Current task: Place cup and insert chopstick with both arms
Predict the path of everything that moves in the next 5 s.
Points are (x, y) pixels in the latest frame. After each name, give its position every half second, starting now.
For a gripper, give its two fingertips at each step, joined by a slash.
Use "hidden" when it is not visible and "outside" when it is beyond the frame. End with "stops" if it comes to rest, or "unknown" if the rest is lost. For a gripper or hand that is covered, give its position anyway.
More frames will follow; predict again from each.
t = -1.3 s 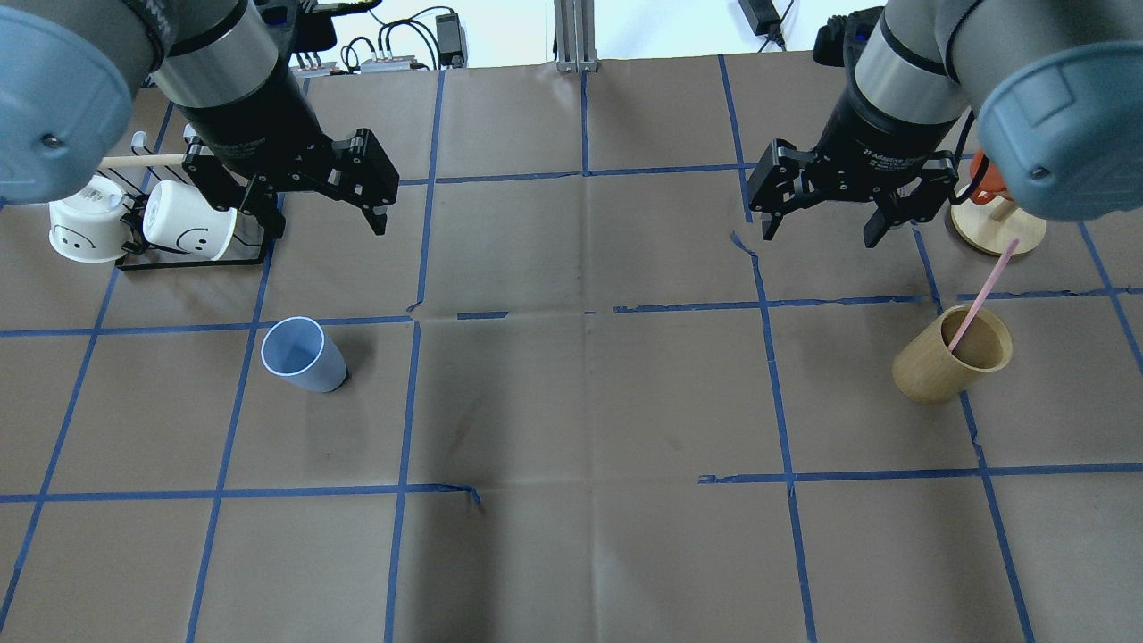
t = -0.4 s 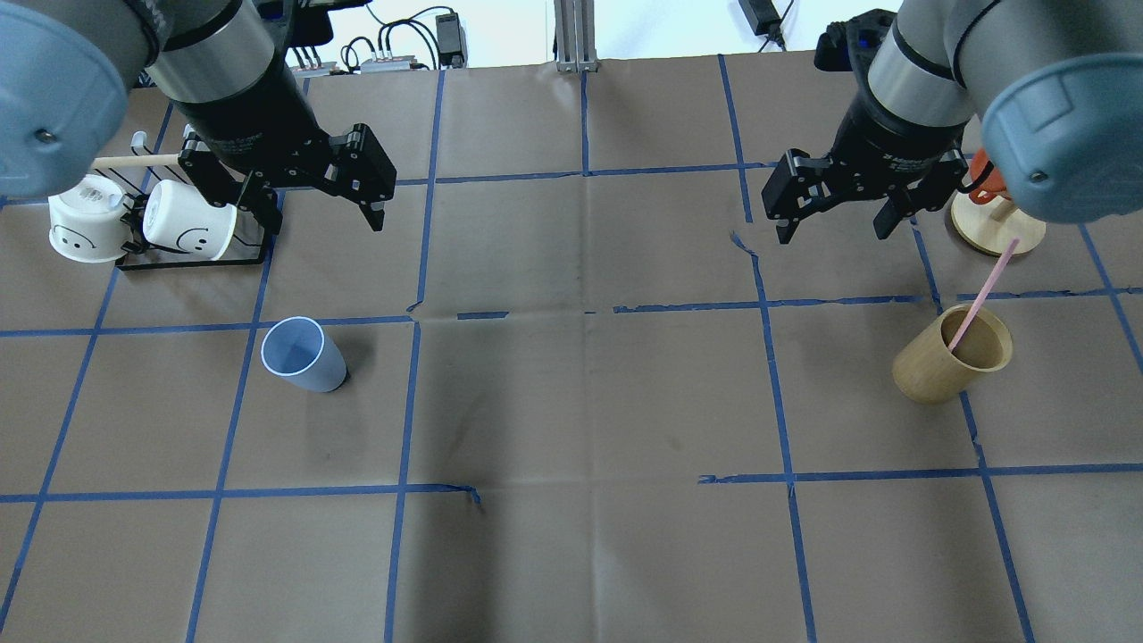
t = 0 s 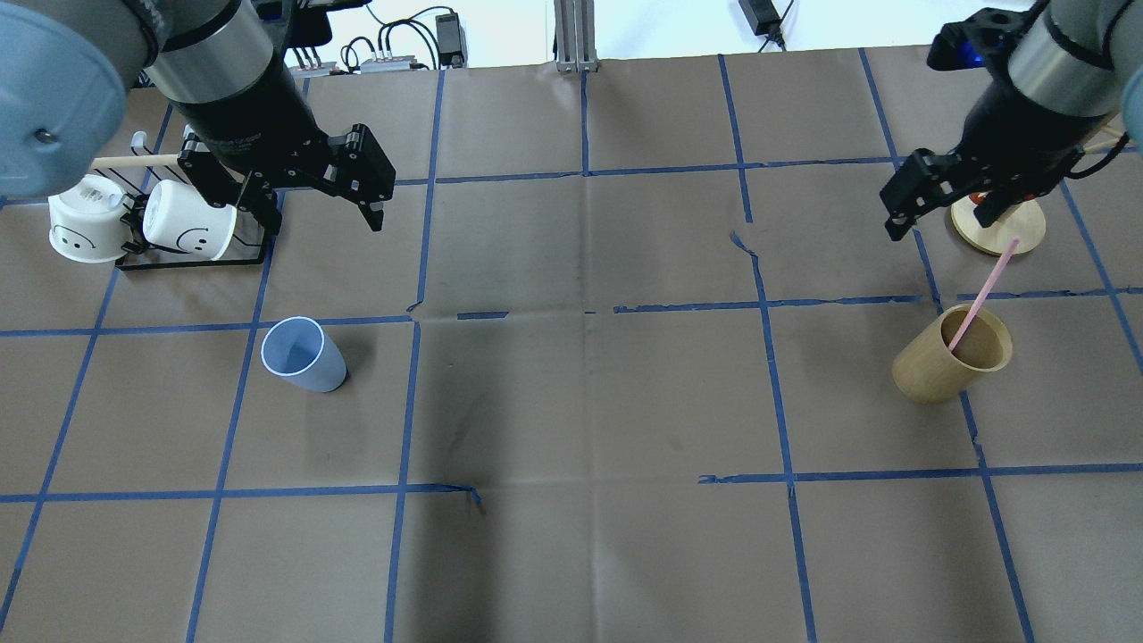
light blue cup: (305, 355) (305, 355) (305, 355) (305, 355) (305, 355) (305, 355) (305, 355) (302, 356) (294, 347) (292, 310) (364, 282)
pink chopstick: (973, 311) (973, 311) (973, 311) (973, 311) (973, 311) (973, 311) (973, 311) (973, 311) (970, 310) (967, 308) (983, 288)
robot's left gripper: (283, 228)/(376, 224) (257, 225)/(347, 223) (171, 245)/(255, 244) (161, 280)/(237, 279) (207, 331)/(276, 331) (225, 355)/(291, 356) (234, 359)/(296, 359) (257, 359)/(280, 359) (264, 352)/(268, 352) (256, 313)/(260, 313) (294, 277)/(299, 276)
robot's right gripper: (891, 232)/(973, 221) (978, 221)/(1062, 218) (978, 195)/(1062, 217) (979, 217)/(1065, 243) (974, 234)/(1057, 255) (969, 239)/(1047, 259) (970, 244)/(1043, 262) (972, 249)/(1024, 263) (982, 256)/(998, 260) (987, 258)/(996, 260) (997, 249)/(1006, 252)

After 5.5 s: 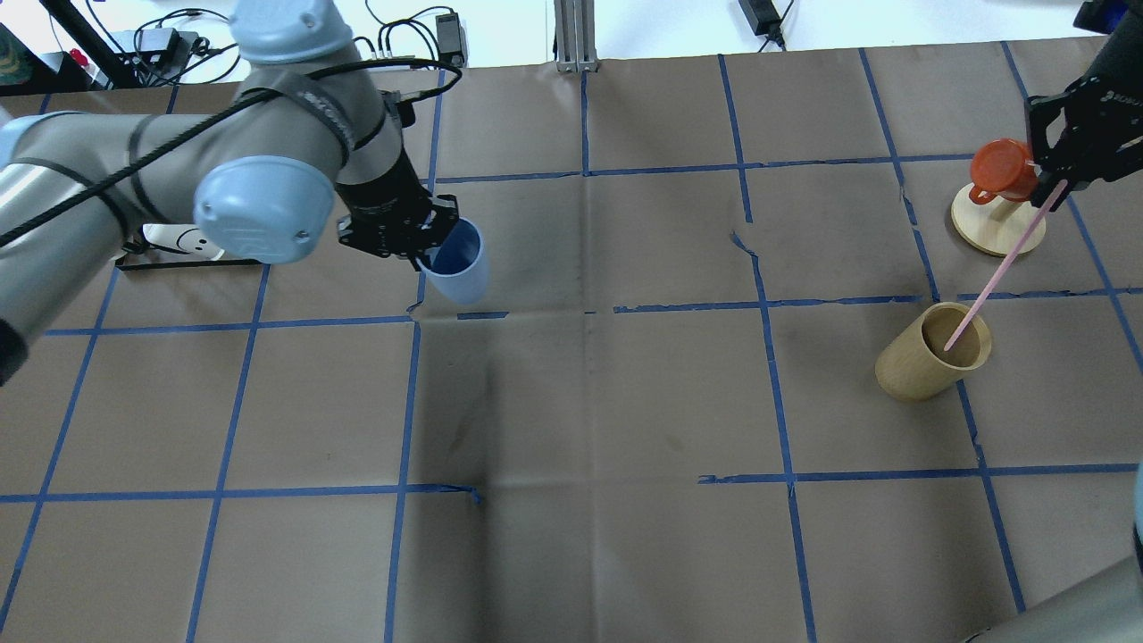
light blue cup: (454, 261) (525, 270) (578, 279) (581, 285) stops
pink chopstick: (1005, 264) (1033, 196) (1028, 140) (935, 116) (837, 117) (759, 131) (709, 144) (653, 166) (608, 189) (604, 210) (604, 234)
robot's left gripper: (416, 265)/(421, 264) (526, 259)/(530, 258) (547, 283)/(552, 282) (551, 288)/(556, 287) (535, 283)/(575, 273) (506, 249)/(577, 231) (449, 227)/(531, 207) (338, 222)/(427, 214) (251, 257)/(343, 253) (236, 242)/(329, 238) (248, 238)/(339, 232)
robot's right gripper: (1035, 204)/(1044, 207) (1099, 123)/(1110, 126) (1096, 60)/(1108, 63) (996, 32)/(1006, 35) (844, 66)/(854, 68) (773, 86)/(783, 88) (718, 98)/(727, 101) (647, 122)/(655, 125) (615, 156)/(623, 158) (609, 175)/(617, 177) (609, 197)/(617, 199)

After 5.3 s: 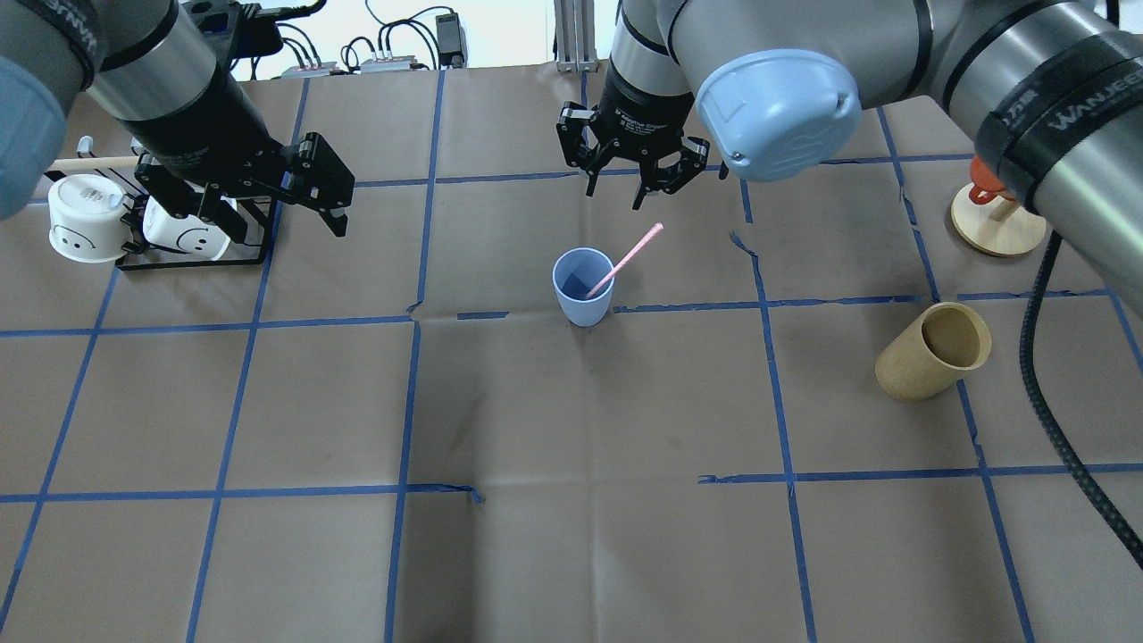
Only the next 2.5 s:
robot's right gripper: (598, 191)/(632, 201) (600, 153)/(671, 173) (730, 156)/(820, 169) (828, 221)/(926, 224) (811, 234)/(908, 238) (796, 233)/(892, 238)

